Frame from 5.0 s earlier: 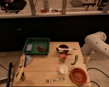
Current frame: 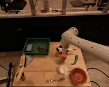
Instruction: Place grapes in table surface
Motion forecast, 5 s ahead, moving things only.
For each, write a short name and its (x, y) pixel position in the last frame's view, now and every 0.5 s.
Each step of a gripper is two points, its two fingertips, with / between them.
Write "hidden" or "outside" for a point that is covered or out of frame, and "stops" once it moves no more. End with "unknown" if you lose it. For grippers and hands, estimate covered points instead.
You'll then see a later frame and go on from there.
robot's right gripper: (63, 54)/(61, 43) (61, 53)/(59, 42) (58, 52)/(56, 41) (55, 52)/(53, 41) (53, 51)/(52, 41) (52, 51)/(51, 41) (51, 50)/(50, 40) (50, 50)/(49, 40) (50, 50)/(48, 41) (50, 50)/(48, 41) (49, 51)/(47, 41)

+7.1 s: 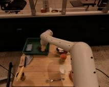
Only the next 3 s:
robot's right gripper: (42, 51)/(41, 42) (42, 53)/(41, 44) (42, 53)/(42, 45) (42, 53)/(42, 48) (42, 50)/(42, 50) (42, 50)/(42, 50) (42, 47)/(42, 46)

